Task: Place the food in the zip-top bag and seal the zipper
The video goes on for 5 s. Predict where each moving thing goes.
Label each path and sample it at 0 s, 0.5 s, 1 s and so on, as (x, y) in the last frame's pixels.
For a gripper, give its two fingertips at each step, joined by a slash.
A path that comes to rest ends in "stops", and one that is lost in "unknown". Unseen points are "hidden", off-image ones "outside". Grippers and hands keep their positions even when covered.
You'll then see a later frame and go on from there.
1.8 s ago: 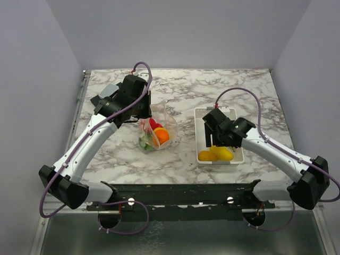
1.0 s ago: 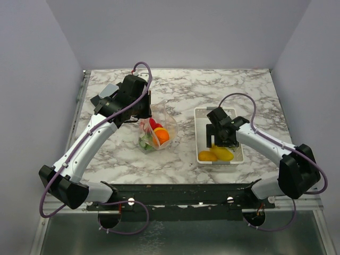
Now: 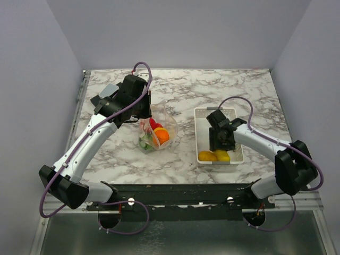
long yellow mango: (220, 154) (213, 139) (203, 124) (182, 117) (166, 120) (160, 122) (158, 121) stops
robot's right gripper: (215, 150)/(226, 149) (213, 136)/(224, 137) (201, 121)/(210, 122) (179, 116)/(187, 115) (162, 119)/(170, 118) (157, 122)/(166, 121) (150, 119)/(164, 120) (152, 116)/(166, 117) (169, 119)/(182, 119) (174, 127)/(183, 127) (177, 131)/(177, 131)

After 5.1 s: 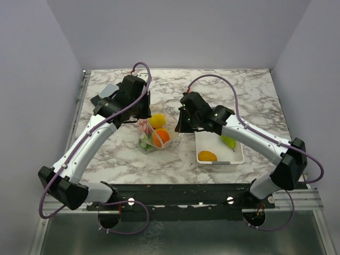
clear zip-top bag: (157, 130) (170, 118) (168, 121) (167, 123) (164, 123) (163, 124) stops
long yellow mango: (157, 121) (172, 113) (169, 114) (167, 116) (164, 114) (159, 117) (155, 118) stops
round orange: (161, 138) (169, 131) (166, 133) (162, 135) (160, 135) stops
red fruit: (149, 127) (168, 123) (165, 125) (162, 127) (159, 126) (157, 128) stops
yellow lemon: (161, 133) (183, 125) (180, 128) (176, 131) (173, 130) (170, 130) (168, 129) stops
green leafy grape bunch: (147, 143) (183, 140) (178, 142) (172, 145) (169, 144) (166, 146) stops
robot's right gripper: (177, 130)/(177, 130) (173, 110)/(173, 110) (179, 121)/(179, 121) (179, 124)/(179, 124) (178, 117)/(178, 117) (175, 117)/(183, 117) (191, 116)/(205, 116) (202, 137)/(215, 136) (203, 148)/(218, 147) (201, 155)/(216, 153) (202, 155)/(218, 154)

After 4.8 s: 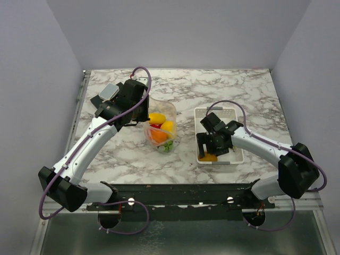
golden-orange oval fruit: (208, 157) (210, 156) (213, 156) (217, 157) (216, 156) (216, 157) (214, 156) (213, 145) (208, 123) (195, 108) (180, 107)
robot's right gripper: (202, 156)/(217, 154) (204, 152)/(219, 152) (209, 149)/(218, 149) (208, 142)/(224, 143) (209, 150)/(227, 149) (208, 157)/(226, 156) (208, 155)/(223, 155) (207, 142)/(222, 143) (202, 121)/(218, 121) (189, 108)/(203, 104) (172, 110)/(184, 101)

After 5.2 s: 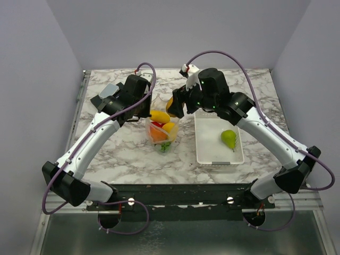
golden-orange oval fruit: (174, 107) (168, 113) (168, 114) (166, 118) (163, 118) stops
robot's right gripper: (169, 110)/(181, 101) (163, 116)/(175, 107) (161, 116)/(174, 105) (163, 111)/(178, 101) (183, 104)/(201, 100) (203, 123)/(221, 121) (214, 132)/(233, 131) (216, 134)/(235, 132) (219, 135)/(237, 133) stops

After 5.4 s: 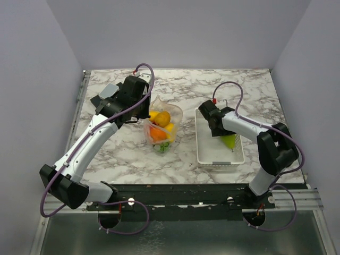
green pear: (228, 138) (218, 125) (207, 113) (193, 102) (173, 98) (164, 109) (166, 120) (168, 123) (169, 127) (169, 131) (168, 137)
green leafy grape bunch: (161, 146) (162, 146) (162, 147) (162, 147) (162, 147) (162, 147) (162, 147) (162, 147) (162, 147) (159, 147) (154, 146)
robot's right gripper: (222, 133)/(234, 132) (218, 116)/(232, 116) (209, 103)/(222, 104) (189, 94)/(200, 93) (171, 90)/(181, 88) (158, 104)/(169, 100) (161, 118)/(174, 112) (160, 117)/(176, 110) (169, 113)/(184, 106) (177, 122)/(190, 117) (185, 120)/(198, 115)

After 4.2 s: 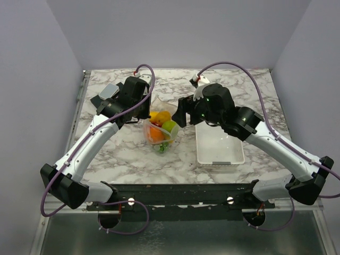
clear zip-top bag: (161, 126) (160, 128) (159, 131) (159, 134) (161, 142) (163, 147) (164, 150) stops
long yellow mango: (156, 117) (159, 118) (162, 119) (165, 121) (171, 128) (174, 133) (176, 137) (176, 138) (176, 139) (177, 140) (178, 142)
golden-orange oval fruit: (163, 118) (164, 122) (165, 127) (166, 132) (169, 140) (170, 145) (171, 149) (172, 149) stops
green pear: (169, 129) (169, 134) (168, 140) (167, 146) (165, 154) (165, 159) (165, 162) stops
round orange: (155, 135) (154, 137) (153, 138) (152, 140) (152, 144) (153, 147) (154, 149) (154, 150) stops
red fruit: (156, 127) (156, 127) (157, 127) (158, 128) (161, 135) (163, 139) (164, 142) (165, 143) stops
green leafy grape bunch: (162, 147) (157, 146) (152, 146) (148, 146) (147, 148) hidden hidden hidden hidden hidden hidden
robot's left gripper: (150, 112)/(150, 112) (151, 112)/(151, 112) (152, 105)/(152, 105) (160, 121)/(160, 121) (166, 131)/(166, 131) (167, 135)/(167, 135) (169, 139)/(169, 139) (169, 140)/(169, 140) (170, 141)/(170, 141) (170, 141)/(170, 141) (167, 141)/(167, 141)
robot's right gripper: (173, 117)/(187, 111) (181, 121)/(193, 116) (188, 118)/(201, 113) (191, 126)/(203, 119) (191, 139)/(198, 127) (190, 155)/(191, 140) (185, 152)/(184, 140) (184, 155)/(184, 146) (184, 150)/(184, 143) (184, 146)/(184, 145) (184, 144)/(184, 144)

